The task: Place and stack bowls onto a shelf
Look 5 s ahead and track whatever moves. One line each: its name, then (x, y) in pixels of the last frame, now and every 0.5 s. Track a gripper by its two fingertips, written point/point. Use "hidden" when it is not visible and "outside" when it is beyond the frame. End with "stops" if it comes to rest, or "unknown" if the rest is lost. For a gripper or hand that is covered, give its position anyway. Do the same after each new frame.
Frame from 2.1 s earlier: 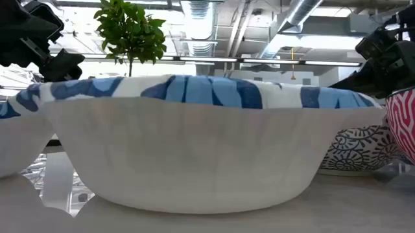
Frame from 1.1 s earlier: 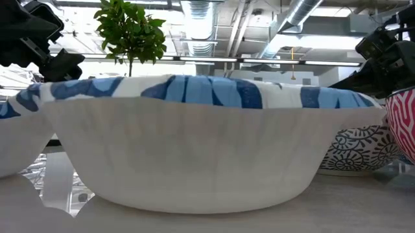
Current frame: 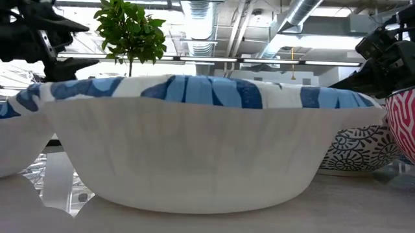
dark blue patterned bowl: (410, 142) (410, 142) (410, 142) (410, 142) (410, 142) (410, 142) (410, 142) (410, 142) (410, 142) (397, 123) (327, 38)
robot's left gripper: (97, 62)/(88, 33) (104, 72)/(103, 48) stops
robot's right gripper: (327, 95)/(324, 97) (325, 95)/(322, 97) (325, 89)/(323, 96) (335, 88)/(336, 99) outside outside outside outside outside outside (350, 39)/(352, 40)

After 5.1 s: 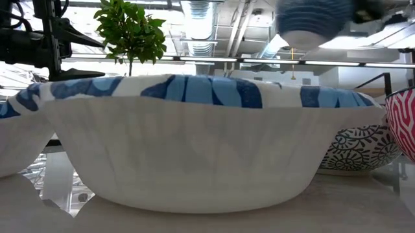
dark blue patterned bowl: (313, 21) (256, 51) (239, 80) (242, 87) stops
robot's left gripper: (104, 72)/(103, 47) (103, 72)/(102, 46) (103, 72)/(102, 46) (103, 72)/(102, 46) (103, 72)/(102, 46) (103, 71)/(101, 45) (103, 71)/(101, 45) (103, 68)/(101, 41) (104, 4)/outside outside (125, 4)/outside
robot's right gripper: (327, 35)/(328, 36) (267, 56)/(268, 57) (252, 83)/(252, 83) (254, 85)/(255, 86) (254, 85)/(256, 86) (248, 83)/(251, 84) (247, 82)/(252, 84) (261, 32)/(268, 40) outside/(360, 7) outside outside

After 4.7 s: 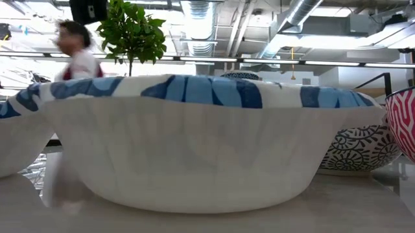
light blue speckled bowl: hidden hidden hidden hidden hidden hidden (383, 99) (315, 71) (248, 42) (245, 57) (243, 72)
robot's left gripper: outside (127, 7)/outside (127, 18)/outside (128, 22)/outside (123, 33)/(125, 7) (121, 38)/(124, 14) (121, 38)/(123, 13) (120, 38)/(122, 14) (121, 40)/(123, 17) stops
robot's right gripper: outside outside outside outside outside outside (401, 104)/(403, 104) (305, 51)/(306, 52) (259, 49)/(260, 50) (249, 72)/(250, 73) (256, 75)/(257, 76)

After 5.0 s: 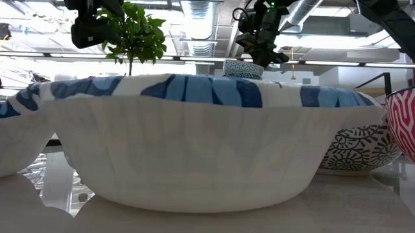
robot's right gripper: (256, 75)/(257, 76) (255, 74)/(259, 76) (250, 71)/(255, 74) (255, 57)/(258, 59) (255, 67)/(255, 67) (256, 68)/(256, 68) (257, 69)/(257, 69) (258, 74)/(258, 74) (234, 56)/(234, 56) (227, 55)/(228, 55) (225, 60)/(225, 60)

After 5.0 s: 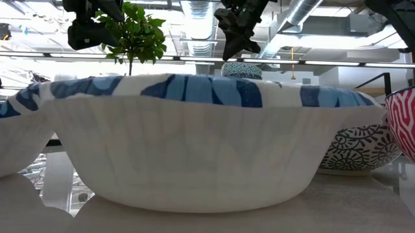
robot's right gripper: (225, 60)/(225, 60) (225, 60)/(225, 60) (225, 59)/(225, 60) (225, 60)/(225, 60) (225, 60)/(225, 60) (225, 61)/(225, 61) (224, 61)/(224, 61) (232, 59)/(232, 60) (246, 44)/(246, 44) (245, 56)/(245, 56) (244, 59)/(245, 60)

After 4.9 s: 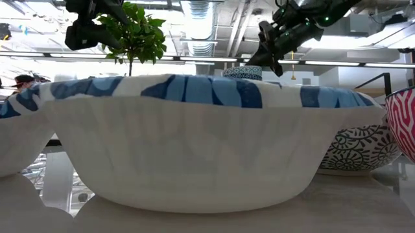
red and white patterned bowl: (407, 126) (407, 126) (407, 126) (407, 126) (407, 126) (408, 126) (409, 125) (411, 124) (412, 113) (412, 96) (413, 79)
robot's right gripper: (246, 65)/(246, 65) (245, 64)/(245, 64) (246, 61)/(246, 62) (317, 52)/(318, 55) (328, 72)/(338, 83) (347, 113)/(354, 120) (345, 126)/(347, 128) (344, 127)/(345, 127) (368, 61)/(380, 81) outside outside

